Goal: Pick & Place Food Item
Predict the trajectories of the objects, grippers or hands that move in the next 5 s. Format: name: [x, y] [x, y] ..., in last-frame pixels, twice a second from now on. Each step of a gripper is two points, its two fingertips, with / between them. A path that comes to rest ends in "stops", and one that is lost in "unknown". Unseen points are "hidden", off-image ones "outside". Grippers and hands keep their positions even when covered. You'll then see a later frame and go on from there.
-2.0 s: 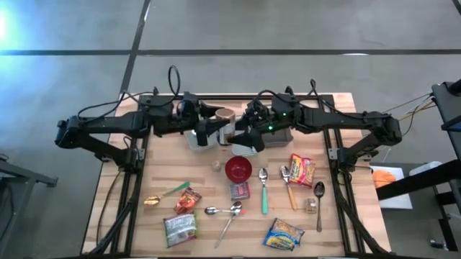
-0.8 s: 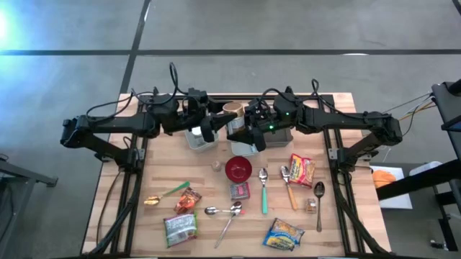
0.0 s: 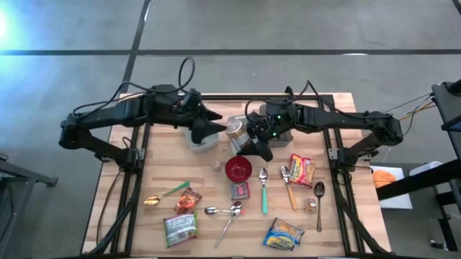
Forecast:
clear jar with brown lid: [238, 136] [239, 139] [241, 142] [241, 144] [241, 144] [232, 134] [222, 124] [215, 116] hidden hidden hidden
robot's left gripper: [222, 117]/[226, 127] [231, 130]/[234, 140] [236, 136]/[240, 145] [239, 133]/[242, 142] [240, 136]/[242, 143] [240, 137]/[241, 144] [234, 133]/[236, 140] [202, 103]/[210, 110] [183, 97]/[193, 102] [188, 108]/[197, 115] [192, 116]/[200, 122]
robot's right gripper: [237, 153]/[235, 143] [238, 156]/[236, 146] [239, 160]/[237, 150] [241, 162]/[239, 153] [241, 162]/[238, 153] [238, 160]/[236, 148] [238, 159]/[236, 146] [239, 160]/[237, 147] stops

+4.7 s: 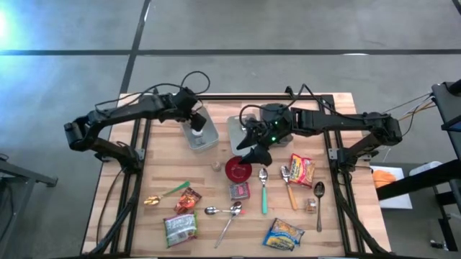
robot's left gripper: [190, 112]/[199, 118] [192, 117]/[201, 123] [191, 122]/[200, 128] [192, 124]/[200, 129] [189, 124]/[201, 131] [189, 122]/[201, 129] [183, 119]/[194, 129] [177, 152]/[183, 164] [170, 178]/[175, 192] [164, 188]/[168, 202] [161, 188]/[166, 200]

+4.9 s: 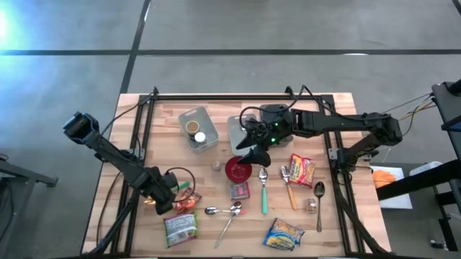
gold spoon with green handle: [166, 194] [166, 194] [166, 194] [179, 194] [203, 173] [212, 170] [215, 169] [214, 170] [213, 170] [214, 169] [220, 155]
robot's left gripper: [162, 188]/[167, 201] [162, 188]/[168, 199] [166, 194]/[166, 195] [181, 195]/[181, 195] [204, 175]/[204, 175] [213, 174]/[213, 174] [214, 171]/[214, 171] [213, 173]/[213, 173] [213, 173]/[213, 173] [214, 169]/[215, 169] [213, 147]/[215, 147]
robot's right gripper: [238, 163]/[237, 150] [238, 163]/[237, 150] [238, 163]/[237, 150] [240, 167]/[235, 149] [242, 170]/[234, 151] [242, 164]/[234, 144] [238, 172]/[227, 153] [234, 172]/[226, 158] [228, 164]/[228, 163] [228, 164]/[228, 163] [233, 164]/[233, 164]

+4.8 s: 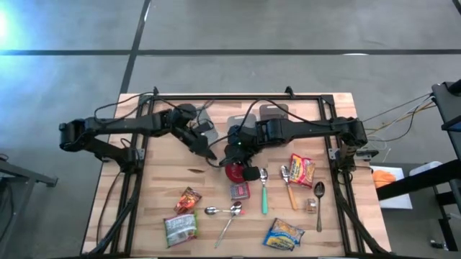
gold spoon with green handle: [215, 166] [226, 138] [232, 137] [238, 136] [243, 135] stops
robot's left gripper: [215, 160]/[216, 160] [208, 135]/[209, 135] [201, 136]/[203, 137] stops
robot's right gripper: [231, 164]/[231, 164] [240, 148]/[241, 148] [255, 133]/[255, 133] [253, 139]/[253, 139] [251, 143]/[252, 142] [251, 145]/[251, 144] [249, 147]/[250, 147] [249, 149]/[250, 148] [248, 150]/[251, 147] [245, 148]/[250, 143] [267, 150]/[272, 144]

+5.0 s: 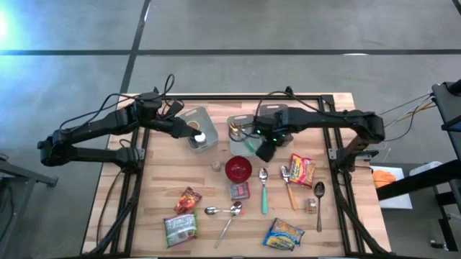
pink and red ramen packet: [302, 170] [302, 170] [302, 170] [302, 170] [301, 169] [301, 167] [299, 165] [299, 161] [298, 158] [297, 135] [290, 125]
robot's right gripper: [267, 150]/[272, 144] [289, 171]/[291, 164] [295, 189]/[296, 181] [292, 186]/[292, 178] [289, 184]/[289, 177] [290, 180]/[290, 180] [292, 178]/[292, 178] [293, 166]/[293, 166] [297, 153]/[297, 153] [298, 130]/[298, 130] [289, 118]/[289, 118]

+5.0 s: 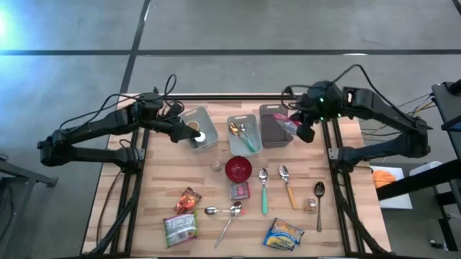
pink and red ramen packet: [290, 125] [286, 126] [282, 128] [281, 132] [281, 135] [281, 135] stops
robot's right gripper: [289, 118]/[289, 118] [282, 121]/[282, 121] [278, 126]/[278, 126] [276, 130]/[276, 130] [275, 134]/[275, 134] [275, 135]/[275, 135] [274, 136]/[274, 136] [273, 137]/[273, 137] [273, 140]/[274, 134] [272, 140]/[275, 132] [277, 141]/[283, 134]

